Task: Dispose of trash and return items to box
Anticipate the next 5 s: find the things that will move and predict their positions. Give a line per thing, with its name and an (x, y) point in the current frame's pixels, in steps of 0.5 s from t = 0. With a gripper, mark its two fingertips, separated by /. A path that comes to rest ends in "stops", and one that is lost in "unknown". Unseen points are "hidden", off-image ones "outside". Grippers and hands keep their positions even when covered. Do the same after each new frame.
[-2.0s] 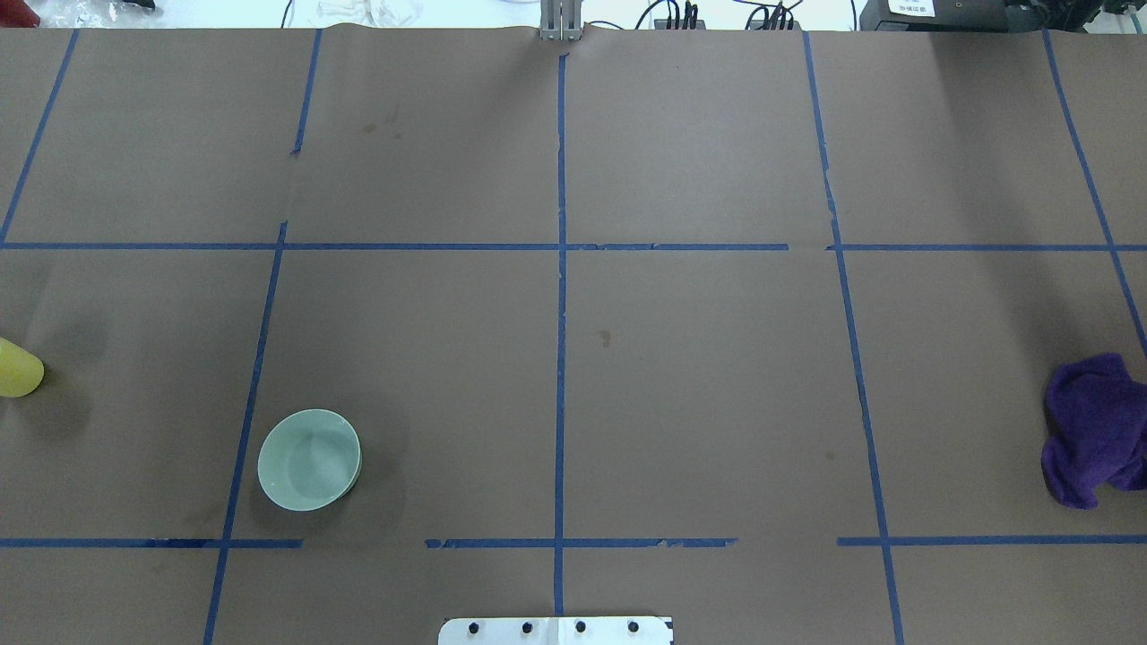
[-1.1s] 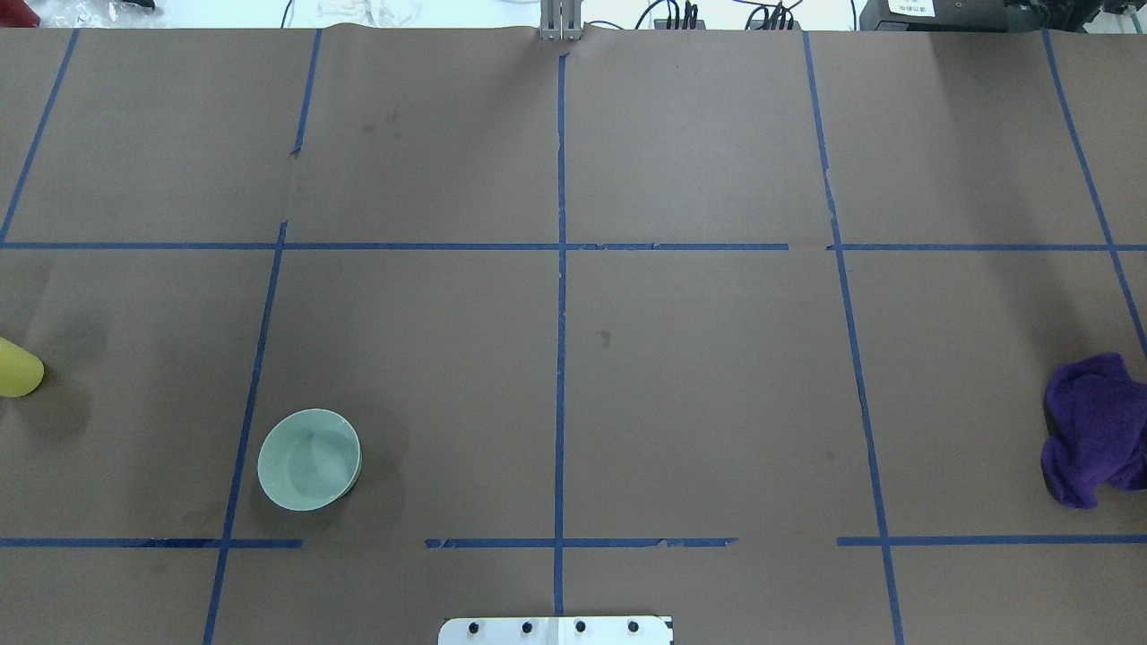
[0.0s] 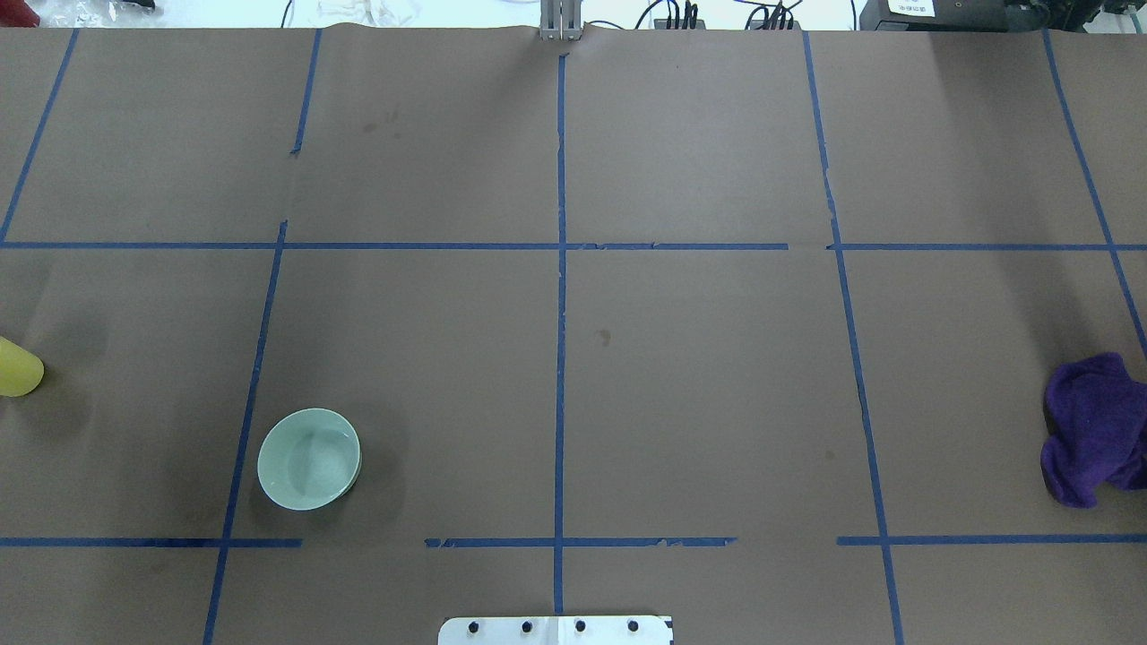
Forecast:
robot's left gripper: outside outside outside outside outside outside outside outside outside outside/(18, 353) outside/(12, 368)
robot's right gripper: outside (1145, 151)/outside (1142, 163)/outside (1144, 172)/outside (1143, 176)/outside (1139, 179)/outside (1137, 181)/outside (1138, 186)/outside (1137, 191)/outside stops

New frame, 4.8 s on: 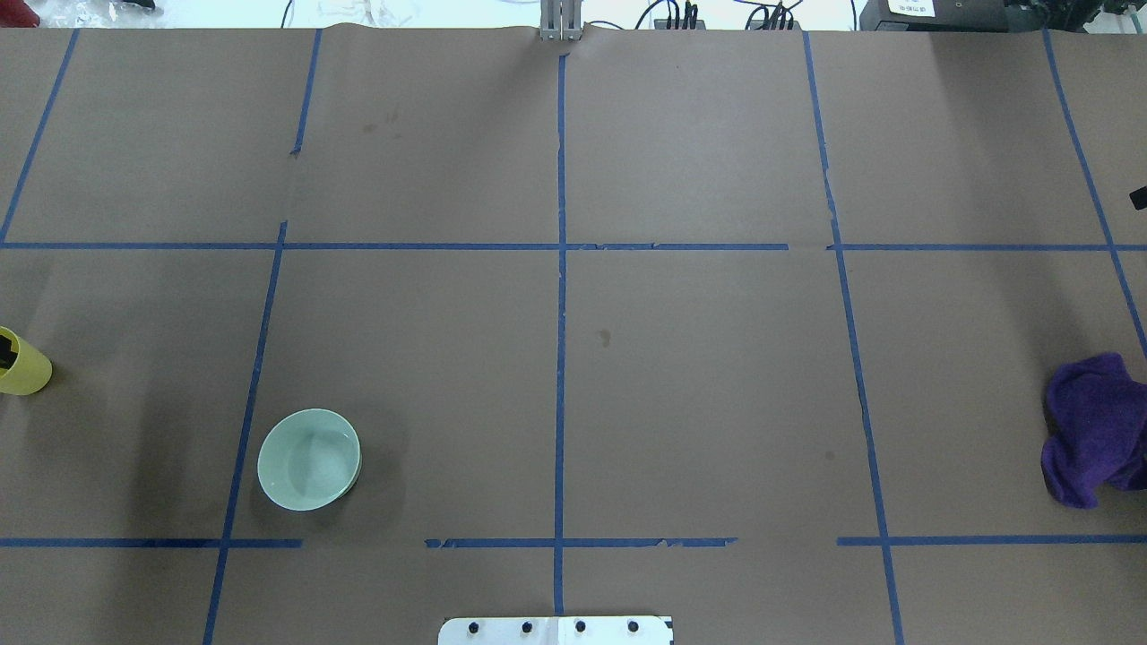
robot's left gripper: outside/(19, 362) outside outside outside outside outside outside outside outside outside (38, 225)/(102, 218)
robot's right gripper: (1139, 199)/outside (1135, 199)/outside (1133, 199)/outside (1132, 196)/outside (1130, 191)/outside (1130, 190)/outside (1106, 200)/outside (1067, 258)/(1131, 261) (1105, 340)/outside (1117, 381)/outside (1102, 398)/outside

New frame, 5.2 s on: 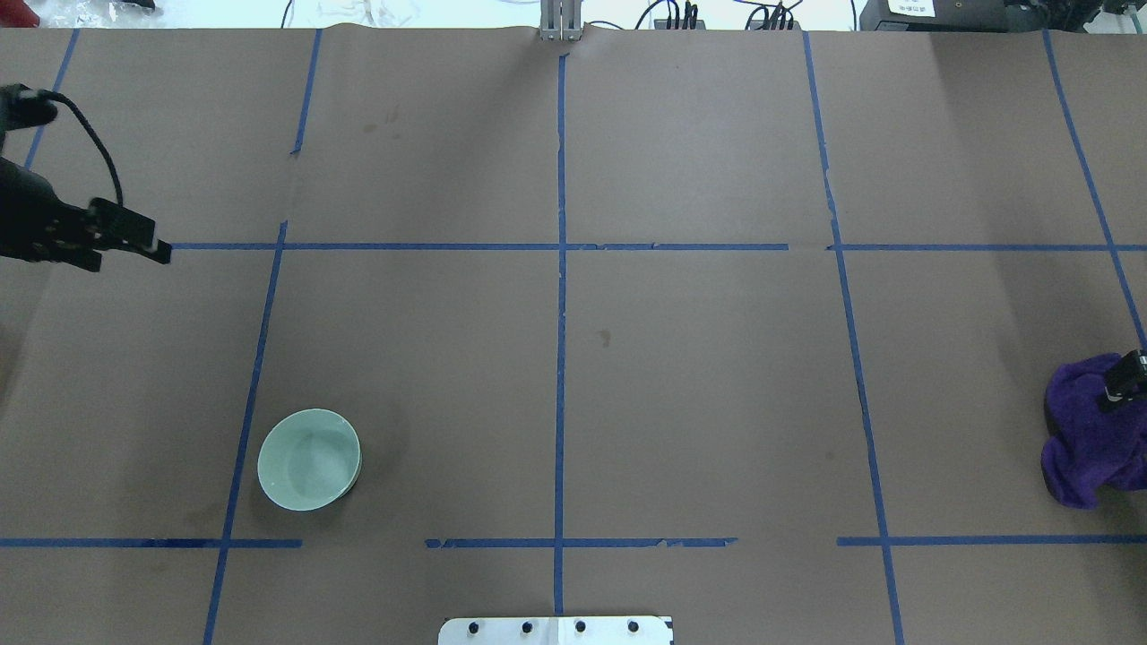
pale green bowl: (308, 459) (308, 459) (308, 459) (314, 459) (324, 455) (316, 407) (253, 305) (181, 244) hidden hidden hidden
purple cloth: (1097, 430) (1092, 425) (1089, 338) (1119, 274) (1133, 228) hidden hidden hidden hidden hidden hidden
robot's left gripper: (100, 260)/(164, 254) (217, 377)/(283, 370) (250, 433)/(317, 427) (260, 454)/(317, 450) (288, 458)/(301, 458) (292, 427)/(294, 427) (232, 307)/(234, 307) (44, 217)/(46, 217) outside outside outside
robot's right gripper: (1103, 402)/outside (1113, 393)/(1119, 394) (1145, 316)/outside outside outside outside outside outside outside outside outside

